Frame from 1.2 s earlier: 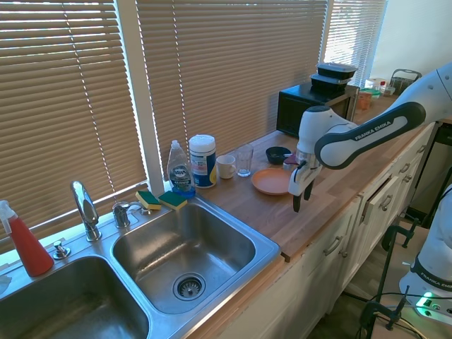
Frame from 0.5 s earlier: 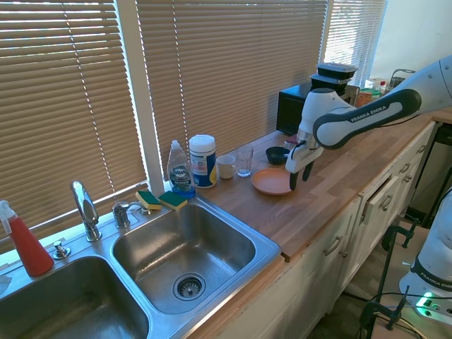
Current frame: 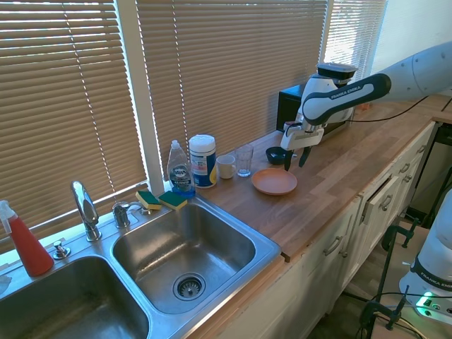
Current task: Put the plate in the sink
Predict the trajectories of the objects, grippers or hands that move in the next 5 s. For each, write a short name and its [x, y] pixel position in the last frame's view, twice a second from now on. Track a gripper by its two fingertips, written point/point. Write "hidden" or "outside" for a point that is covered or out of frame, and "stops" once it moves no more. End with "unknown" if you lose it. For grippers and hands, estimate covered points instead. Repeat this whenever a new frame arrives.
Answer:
orange plate: [274, 182] [274, 182] [274, 182] [273, 182] [272, 182] [268, 183] [266, 182] [265, 179] [243, 188] [219, 213] [205, 245]
gripper: [301, 165]/[288, 169] [303, 168]/[289, 170] [298, 176]/[284, 177] [294, 178]/[281, 178] [289, 178]/[280, 178] [284, 179]/[281, 179] [281, 177]/[281, 177] [282, 170]/[282, 170] [263, 169]/[263, 169] [231, 195]/[231, 195] [217, 226]/[217, 226]

